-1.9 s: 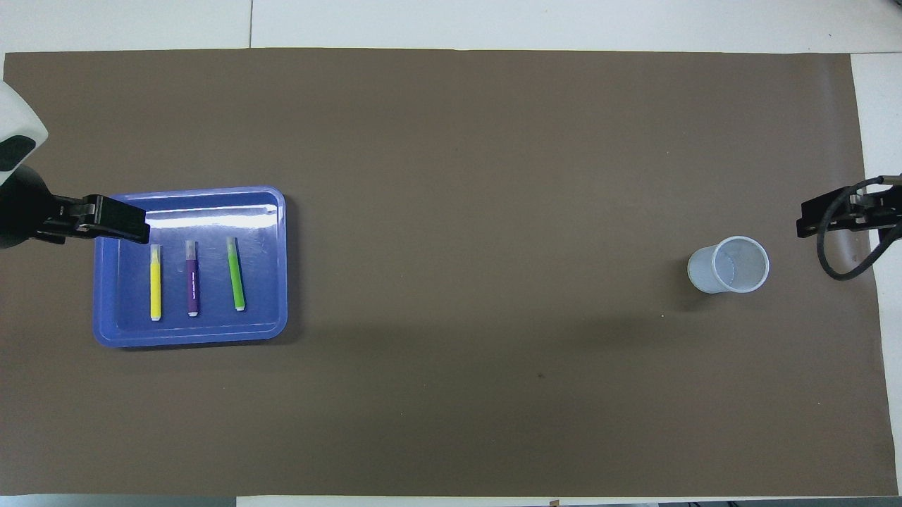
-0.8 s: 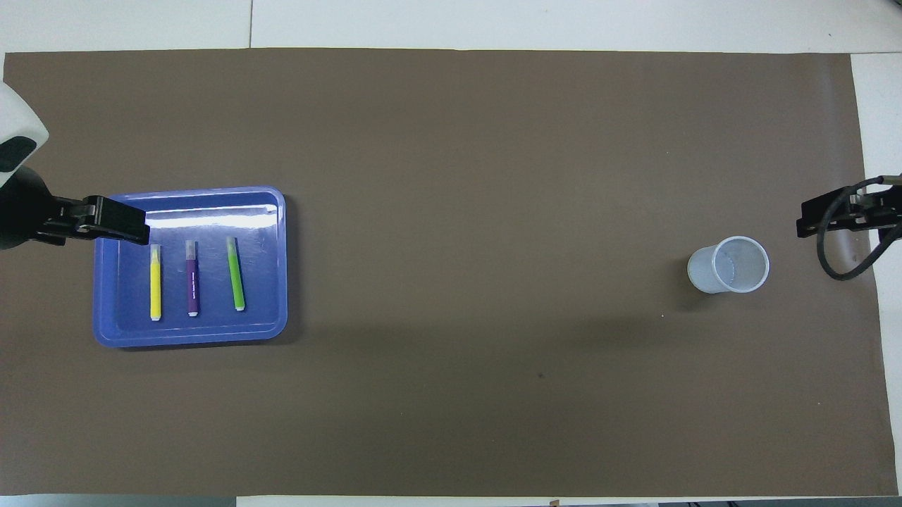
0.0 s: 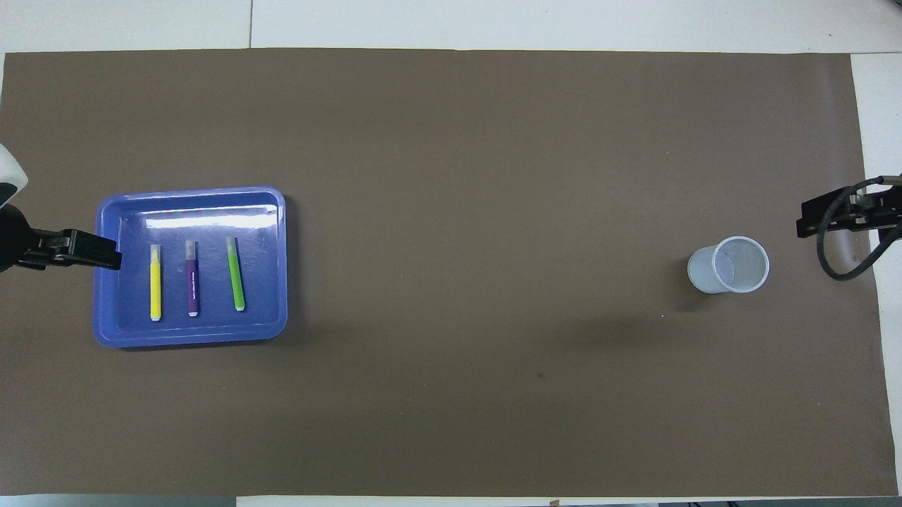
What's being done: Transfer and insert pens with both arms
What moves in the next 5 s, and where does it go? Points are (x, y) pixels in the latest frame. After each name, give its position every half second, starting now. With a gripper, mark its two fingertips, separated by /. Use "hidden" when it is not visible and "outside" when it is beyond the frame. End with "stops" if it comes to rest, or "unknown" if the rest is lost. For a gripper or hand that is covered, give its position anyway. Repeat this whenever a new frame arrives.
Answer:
yellow pen: (155, 283) (155, 283) (155, 283) (155, 283) (155, 283) (155, 283) (155, 283) (153, 283) (149, 283) (142, 280) (146, 263)
robot's left gripper: (111, 260)/(40, 261) (111, 274)/(52, 272) (135, 271)/(80, 268) (148, 267)/(94, 263) (153, 264)/(102, 261) (154, 266)/(111, 262) (163, 264)/(124, 261) (162, 265)/(134, 262) (154, 264)/(145, 264) (148, 260)/(139, 260) (147, 239)/(136, 240)

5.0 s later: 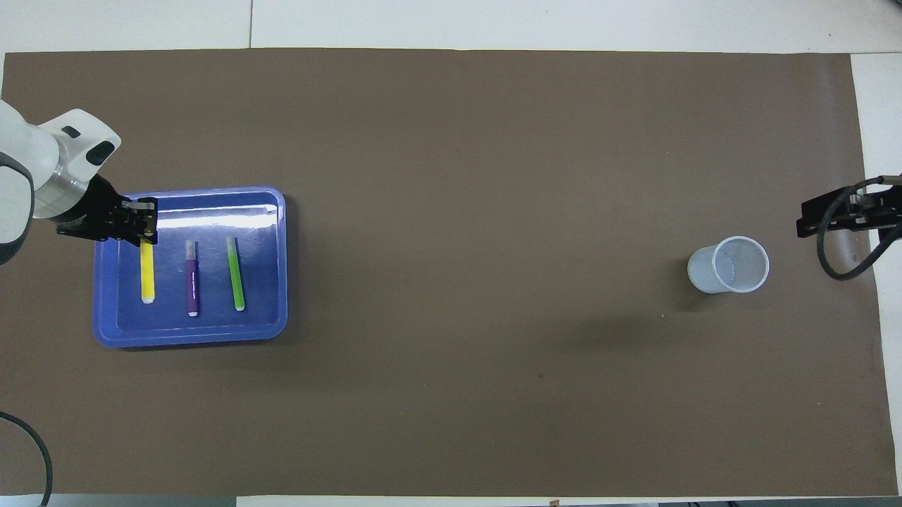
yellow pen: (147, 262) (232, 253) (337, 250) (415, 234) (462, 230) (476, 241) (476, 239) (476, 237) (476, 236) (478, 238) (506, 259)
robot's left gripper: (150, 237)/(139, 239) (222, 226)/(213, 234) (323, 232)/(318, 244) (395, 227)/(394, 240) (438, 233)/(440, 245) (448, 243)/(451, 255) (449, 240)/(452, 252) (450, 239)/(453, 251) (451, 239)/(453, 250) (449, 237)/(452, 249) (442, 218)/(455, 270)
robot's right gripper: (881, 233)/(804, 228) (880, 234)/(803, 230) (788, 233)/(731, 233) (658, 246)/(613, 234) (536, 254)/(486, 230) (533, 246)/(491, 220) (526, 244)/(493, 224) (514, 236)/(482, 214) (506, 233)/(481, 216) (498, 228)/(489, 222) (532, 250)/(522, 245)

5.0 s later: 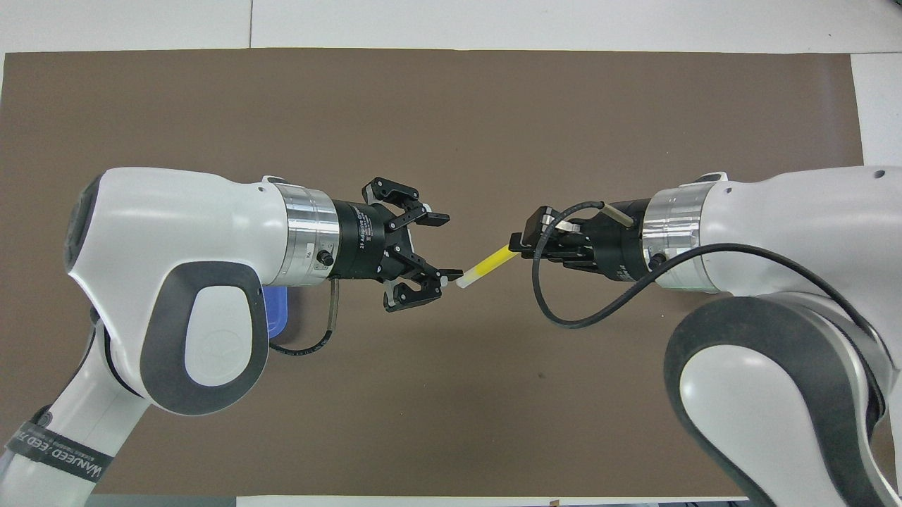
yellow pen: (498, 259) (653, 263) (747, 261) (749, 260) (742, 256) (734, 252) (733, 252) (733, 252) hidden hidden hidden
purple pen: hidden hidden (192, 277) (192, 277) (192, 277) (192, 277) (192, 277) (188, 278) (177, 277) (175, 270) (231, 254)
robot's left gripper: (443, 219)/(455, 269) (413, 211)/(417, 281) (318, 228)/(292, 287) (233, 254)/(179, 280) (192, 252)/(138, 252) (200, 258)/(150, 254) (205, 260)/(164, 256) (195, 259)/(180, 257) (190, 259)/(181, 258) (169, 250)/(159, 250) (222, 227)/(214, 233)
robot's right gripper: (525, 248)/(516, 243) (681, 247)/(671, 248) (763, 248)/(752, 253) (761, 233)/(751, 238) (757, 252)/(744, 258) (781, 244)/(730, 268) (755, 236)/(704, 261) (676, 244)/(627, 240) (629, 244)/(592, 223) (597, 248)/(569, 219) (577, 247)/(548, 213)

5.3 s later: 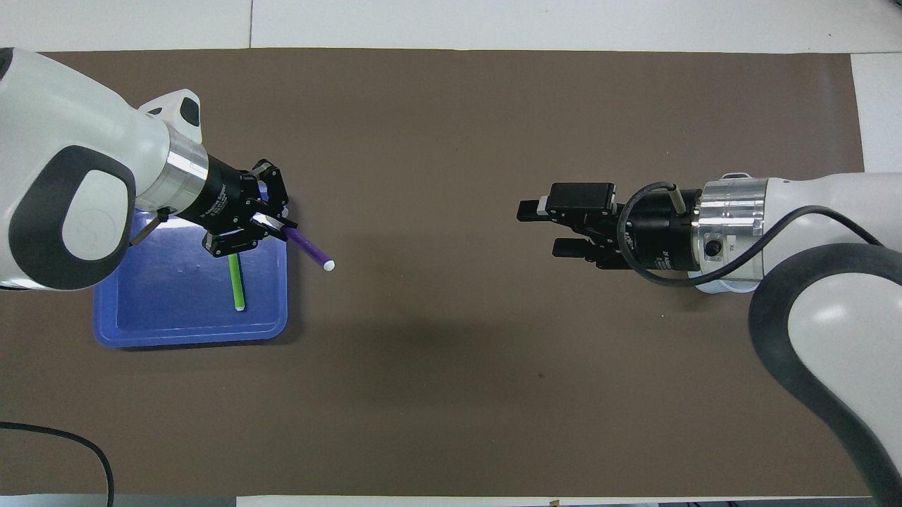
purple pen: (299, 241) (376, 227) (422, 227) (443, 237) (449, 243) (448, 242) (446, 241) (531, 251) (630, 264) (743, 258) (748, 255)
robot's left gripper: (286, 222)/(279, 231) (355, 219)/(353, 231) (403, 223)/(403, 234) (422, 232)/(422, 244) (427, 238)/(428, 250) (428, 239)/(428, 251) (425, 236)/(425, 248) (426, 224)/(427, 260) (391, 216)/(372, 281) (283, 232)/(242, 277) (241, 255)/(189, 275)
robot's right gripper: (553, 247)/(521, 213) (504, 254)/(467, 220) (487, 253)/(450, 217) (486, 248)/(452, 214) (484, 246)/(452, 214) (471, 247)/(446, 223) (462, 240)/(454, 233) (470, 245)/(463, 238) (611, 259)/(601, 258) (769, 245)/(758, 249) (760, 230)/(750, 235)

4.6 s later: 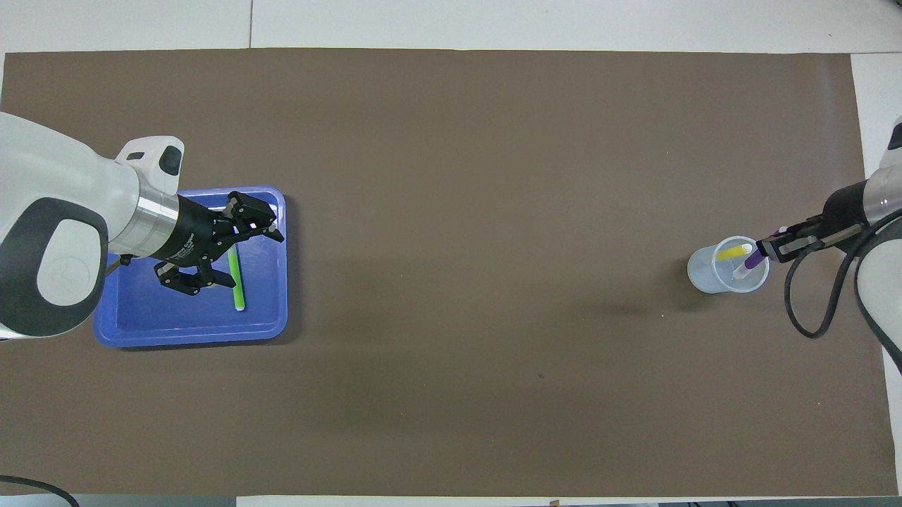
yellow pen: (733, 252) (732, 250) (733, 258) (738, 277) (744, 273) (746, 271) hidden hidden hidden hidden hidden
purple pen: (758, 256) (746, 255) (737, 262) (735, 281) (738, 282) (738, 282) (738, 282) (738, 282) hidden hidden hidden
green pen: (235, 275) (235, 275) (235, 275) (235, 275) (235, 275) (237, 275) (231, 263) (245, 252) (348, 242) (426, 241) (451, 245)
robot's left gripper: (274, 236)/(231, 277) (240, 257)/(188, 275) (243, 263)/(192, 271) (254, 263)/(205, 270) (254, 264)/(209, 268) (239, 264)/(230, 265) (213, 256)/(204, 258) (244, 237)/(236, 244) (348, 230)/(345, 242) (424, 234)/(424, 247) (441, 237)/(442, 250)
robot's right gripper: (772, 242)/(761, 247) (756, 233)/(746, 238) (748, 246)/(731, 255) (773, 228)/(724, 258) (651, 247)/(598, 251) (569, 250)/(522, 225) (551, 253)/(510, 221) (539, 250)/(504, 211) (519, 251)/(482, 215) (501, 244)/(465, 207) (492, 248)/(454, 213)

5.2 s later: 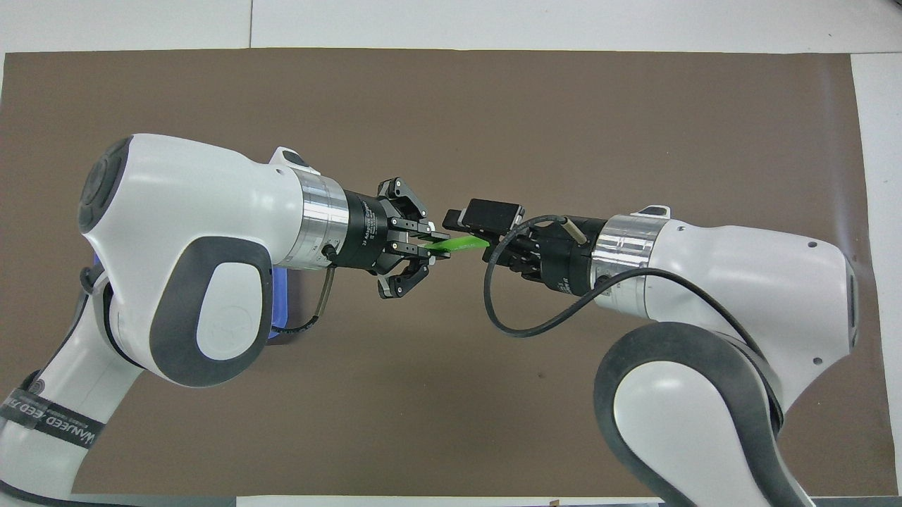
green pen: (452, 245) (452, 246) (452, 245) (458, 247) (534, 270) (693, 260) (764, 250) (738, 254) (726, 254) stops
robot's left gripper: (442, 237)/(442, 250) (441, 237)/(442, 249) (441, 236)/(441, 249) (438, 235)/(439, 247) (434, 216)/(435, 268) (376, 209)/(357, 275) (288, 224)/(242, 272) (206, 241)/(137, 264) (151, 258)/(73, 261) (157, 258)/(79, 257) (162, 254)/(86, 256)
robot's right gripper: (482, 253)/(446, 221) (465, 250)/(443, 232) (469, 245)/(452, 230) (466, 242)/(458, 235) (554, 273)/(544, 271) (757, 257)/(747, 262) (779, 235)/(769, 240) (749, 244)/(740, 249) (798, 232)/(752, 255) outside/(845, 257) outside/(856, 257)

